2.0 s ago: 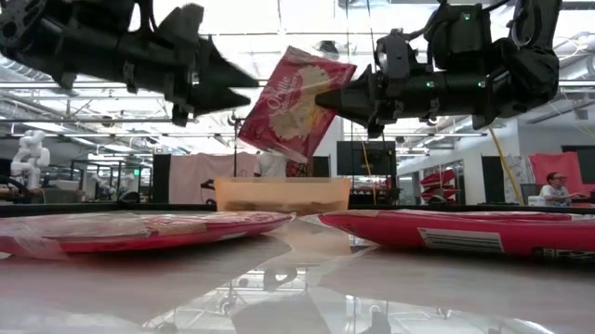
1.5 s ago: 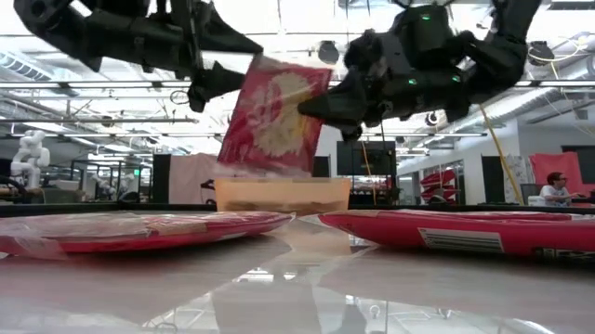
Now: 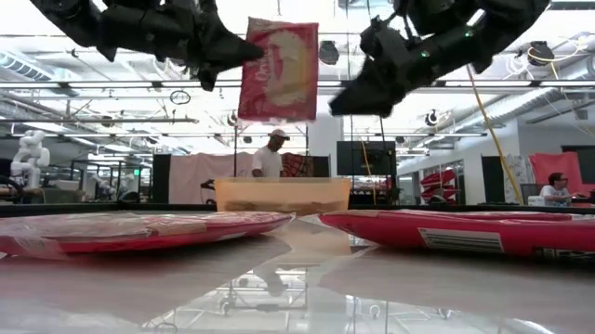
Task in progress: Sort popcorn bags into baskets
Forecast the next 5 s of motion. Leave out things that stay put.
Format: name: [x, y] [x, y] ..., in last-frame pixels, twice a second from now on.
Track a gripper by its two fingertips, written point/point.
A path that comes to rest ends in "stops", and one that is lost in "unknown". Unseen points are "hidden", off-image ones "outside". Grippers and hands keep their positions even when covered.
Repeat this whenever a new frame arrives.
red popcorn bag: [279, 71] [272, 102] [265, 133] [261, 160] [259, 182] [258, 195] stops
robot's left gripper: [262, 57]/[262, 56] [247, 80]/[247, 79] [251, 130]/[252, 129] [249, 149]/[250, 147] [242, 159]/[245, 156] [232, 159]/[249, 155] [272, 131]/[283, 119] [278, 110]/[287, 97] [275, 107]/[283, 91] [270, 121]/[276, 109] [280, 139]/[290, 121]
robot's right gripper: [331, 105]/[333, 112] [362, 102]/[360, 112] [383, 99]/[378, 110] [384, 100]/[379, 112] [384, 100]/[379, 112] [388, 113]/[383, 125] [412, 171]/[414, 181] [390, 171]/[387, 182] [401, 207]/[393, 215] [395, 212]/[395, 213] [382, 183]/[382, 183]

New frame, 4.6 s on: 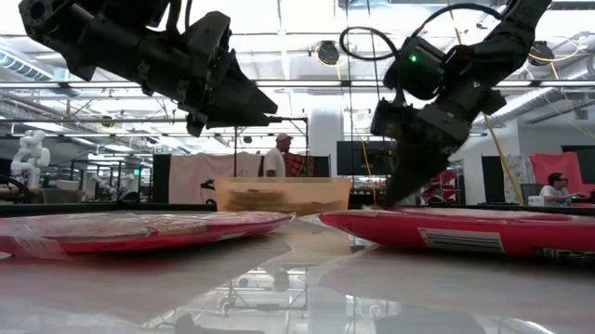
red popcorn bag: [478, 215] [483, 216] [483, 216] [482, 216] [491, 214] [507, 210] [444, 185] [385, 143] [340, 56] [316, 62] [313, 112]
robot's left gripper: [270, 121]/[276, 109] [292, 140]/[303, 118] [411, 189]/[423, 179] [378, 222]/[384, 221] [425, 171]/[430, 168] [406, 219]/[412, 218] [391, 212]/[396, 211] [290, 122]/[295, 121] [265, 102]/[269, 90] [263, 101]/[269, 78] [261, 89]/[264, 72]
robot's right gripper: [385, 206]/[385, 206] [395, 181]/[395, 182] [431, 187]/[428, 195] [422, 209]/[420, 219] [442, 187]/[446, 196] [443, 200]/[449, 217] [418, 181]/[418, 183] [357, 112]/[357, 112] [349, 24]/[349, 26] [313, 45]/[314, 45] [305, 130]/[306, 131]

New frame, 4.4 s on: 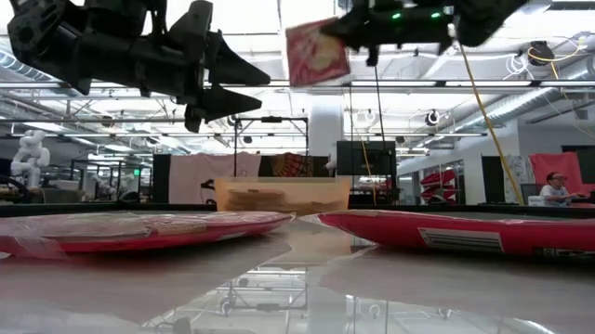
red popcorn bag: [317, 52] [314, 102] [311, 152] [309, 178] [309, 187] [309, 197] [309, 199] [309, 199] [309, 199] [309, 199] hidden
red popcorn bag: [132, 232] [132, 232] [132, 232] [132, 232] [132, 232] [132, 232] [132, 232] [132, 233] [131, 236] [145, 233] [221, 219]
robot's left gripper: [263, 103]/[270, 80] [261, 91]/[264, 72] [260, 95]/[262, 78] [258, 99]/[261, 82] [257, 98]/[259, 79] [247, 121]/[250, 105] [200, 176]/[203, 142] [99, 215]/[95, 163] outside/[2, 182] outside [133, 217]/[133, 216]
robot's right gripper: [322, 31]/[322, 32] [305, 116]/[306, 117] [309, 153]/[310, 154] [312, 163]/[314, 165] [317, 159]/[329, 163] [323, 115]/[332, 123] [387, 100]/[379, 119] [415, 107]/[404, 125] [411, 106]/[400, 120] [407, 80]/[395, 98] [364, 66]/[359, 87]

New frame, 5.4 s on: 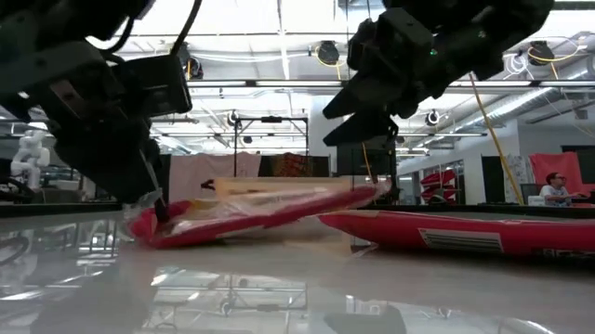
red popcorn bag: [251, 213] [265, 212] [280, 197] [294, 168] [314, 77] [331, 38] [334, 21] [333, 8] [335, 3] [296, 35] [270, 71]
robot's left gripper: [162, 220]/[162, 220] [200, 192]/[200, 192] [223, 168]/[223, 168] [230, 133]/[231, 133] [233, 112]/[240, 105] [292, 70]/[299, 55] [308, 47]/[321, 11] [317, 20]/outside [319, 0]/outside [299, 23]/[299, 22] [258, 91]/[259, 91]
robot's right gripper: [328, 118]/[330, 143] [318, 142]/[325, 169] [317, 179]/[316, 203] [322, 160]/[322, 162] [342, 68]/[342, 69] [349, 25]/[349, 26] [354, 10]/[354, 11] outside outside [357, 27]/[358, 40] [365, 62]/[366, 74]

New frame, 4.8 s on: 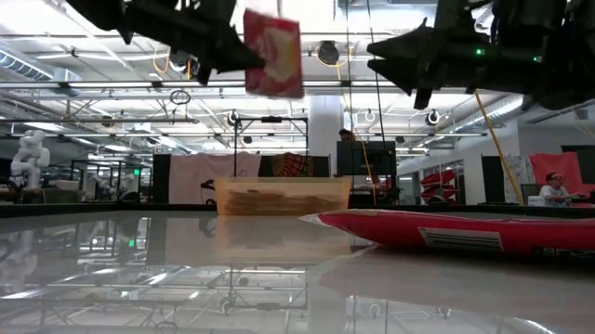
red popcorn bag: [273, 55] [264, 95] [255, 136] [253, 161] [255, 176] [258, 187] [258, 187] [258, 187] hidden [258, 187] [258, 187]
red popcorn bag: [474, 234] [474, 234] [474, 234] [474, 234] [474, 234] [474, 234] [474, 234] [474, 234] [476, 232] [485, 211] [433, 191]
robot's left gripper: [264, 66]/[265, 65] [254, 133]/[254, 132] [247, 155]/[248, 153] [236, 164]/[242, 160] [230, 165]/[243, 159] [261, 143]/[270, 137] [284, 91]/[285, 78] [323, 134]/[317, 118] [336, 219]/[325, 240] [345, 190]/[345, 190] [329, 106]/[329, 107]
robot's right gripper: [366, 51]/[367, 65] [364, 69]/[365, 81] [364, 69]/[365, 81] [364, 69]/[365, 81] [364, 69]/[365, 81] [363, 97]/[365, 109] [387, 135]/[382, 152] [392, 128]/[384, 146] [395, 133]/[387, 150] [402, 140]/[396, 159] [406, 135]/[394, 169]

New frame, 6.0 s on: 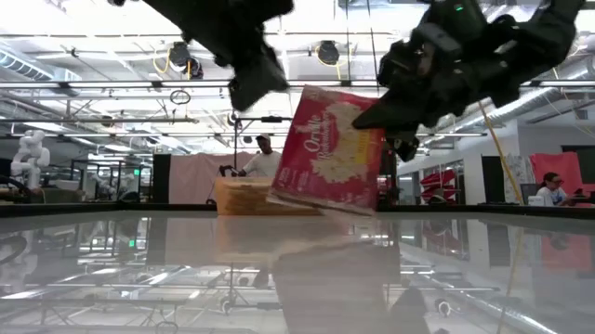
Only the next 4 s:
red popcorn bag: [329, 150] [312, 118] [303, 111] [305, 128] [310, 149] [314, 171] [310, 187] stops
robot's left gripper: [287, 73]/[292, 86] [217, 98]/[234, 104] [232, 125]/[242, 122] [236, 130]/[243, 126] [240, 126]/[248, 122] [241, 126]/[249, 122] [231, 138]/[237, 135] [198, 150]/[202, 145] [197, 149]/[202, 145]
robot's right gripper: [356, 128]/[356, 130] [329, 108]/[329, 109] [318, 90]/[318, 91] [324, 135]/[324, 136] [329, 148]/[329, 150] [325, 158]/[327, 163] [319, 153]/[324, 158] [313, 169]/[317, 169] [309, 188]/[311, 188]

